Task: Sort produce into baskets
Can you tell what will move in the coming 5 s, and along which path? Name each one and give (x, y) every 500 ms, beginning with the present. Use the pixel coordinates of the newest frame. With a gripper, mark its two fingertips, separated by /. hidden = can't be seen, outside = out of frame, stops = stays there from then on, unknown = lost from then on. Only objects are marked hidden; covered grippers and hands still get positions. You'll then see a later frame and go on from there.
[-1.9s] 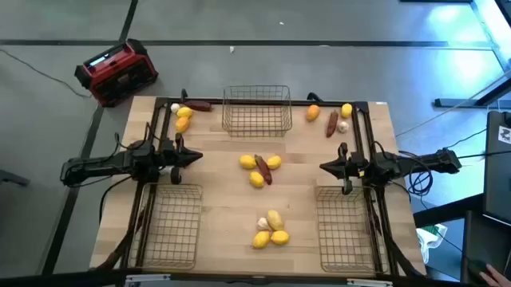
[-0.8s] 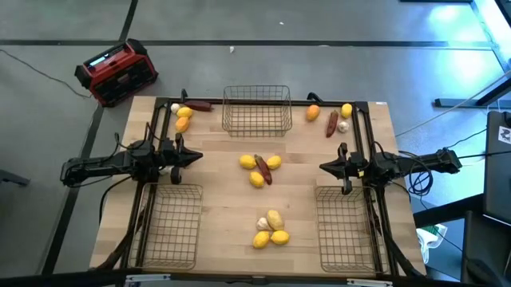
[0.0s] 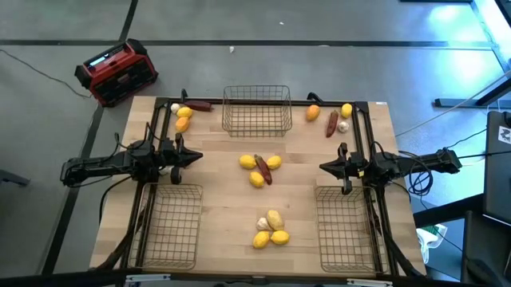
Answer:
robot's left gripper: (203, 156)/(202, 156) (201, 153)/(201, 153) (199, 147)/(199, 148) (202, 153)/(202, 153) (202, 153)/(202, 153) (202, 153)/(202, 153) (202, 153)/(202, 153) (199, 147)/(199, 148) (198, 145)/(198, 145) (204, 145)/(204, 145) (213, 148)/(213, 149)
robot's right gripper: (319, 166)/(319, 166) (322, 155)/(322, 155) (323, 148)/(323, 148) (303, 139)/(303, 139) (284, 129)/(284, 129) (276, 141)/(276, 141) (276, 149)/(276, 143) (273, 148)/(273, 138) (272, 153)/(272, 142) (271, 165)/(271, 150) (274, 170)/(273, 156)

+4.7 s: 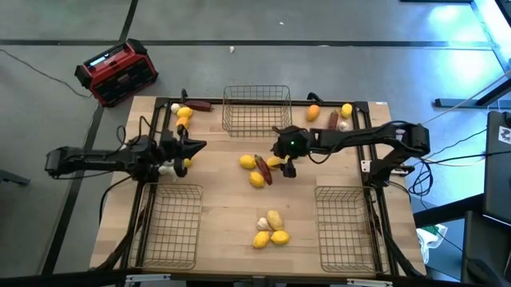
yellow lemon: (274, 163) (273, 159) (271, 155) (270, 151) (271, 130) (273, 109) (269, 103) (262, 105) (262, 108) (263, 111) (263, 112)
robot's left gripper: (207, 144)/(207, 144) (216, 151)/(216, 152) (219, 153)/(219, 154) stops
robot's right gripper: (272, 167)/(271, 152) (275, 170)/(273, 158) (273, 168)/(273, 160) (270, 153)/(270, 145) (270, 124)/(273, 116) (273, 106)/(278, 99) (266, 104)/(270, 98) (260, 108)/(264, 101) (261, 111)/(265, 105) (261, 115)/(265, 108) (261, 119)/(265, 113)

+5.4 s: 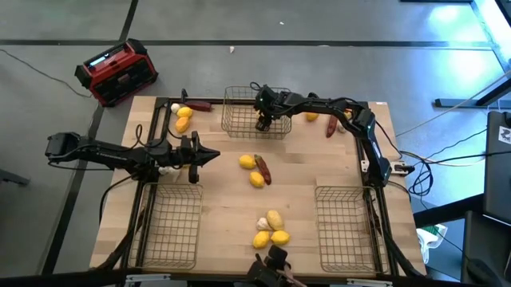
robot's right gripper: (261, 120)/(265, 113) (260, 123)/(265, 113) (260, 117)/(265, 106) (258, 127)/(262, 114) (254, 158)/(254, 143) (255, 180)/(252, 166) (254, 186)/(252, 172) (254, 184)/(253, 170) (254, 185)/(255, 171) (253, 186)/(255, 174) (252, 183)/(253, 175)

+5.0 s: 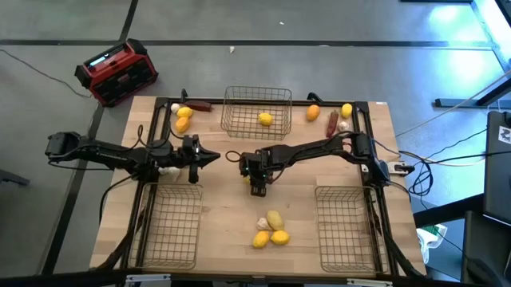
yellow lemon: (252, 179) (248, 164) (253, 137) (259, 119) (264, 106) (266, 105) (266, 110) (267, 112) (268, 113) hidden hidden
robot's right gripper: (252, 183)/(253, 175) (248, 168)/(249, 159) (255, 141)/(257, 132) (263, 117)/(267, 109) (267, 106)/(271, 99) (266, 112)/(270, 105) (266, 117)/(270, 111) (265, 117)/(271, 110) (264, 118)/(271, 109) (261, 112)/(268, 102) (254, 138)/(258, 125)

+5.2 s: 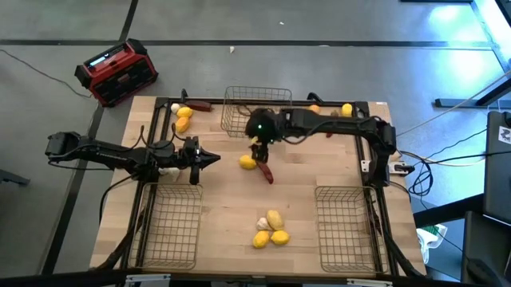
robot's right gripper: (249, 147)/(252, 134) (241, 158)/(243, 144) (242, 162)/(244, 148) (242, 166)/(244, 154) (243, 168)/(245, 156) (246, 171)/(248, 159) (241, 167)/(244, 155) (254, 169)/(259, 157) (252, 173)/(257, 161) (250, 172)/(255, 161) (241, 168)/(245, 156)

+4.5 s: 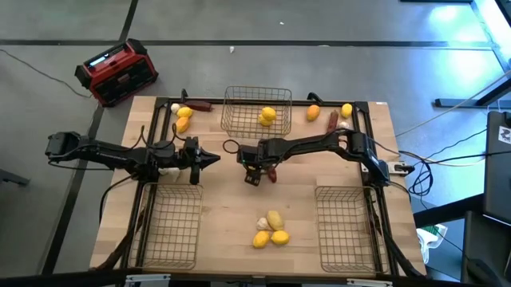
yellow lemon: hidden hidden hidden (239, 171) (238, 172) (240, 168) hidden hidden (267, 104) (267, 108) (265, 112)
robot's right gripper: (250, 172)/(255, 161) (241, 168)/(245, 156) (240, 174)/(244, 162) (240, 178)/(243, 165) (239, 180)/(241, 169) (242, 175)/(244, 167) (250, 161)/(252, 152) (266, 127)/(270, 118) (270, 113)/(275, 105) (268, 119)/(272, 112) (268, 119)/(274, 110)

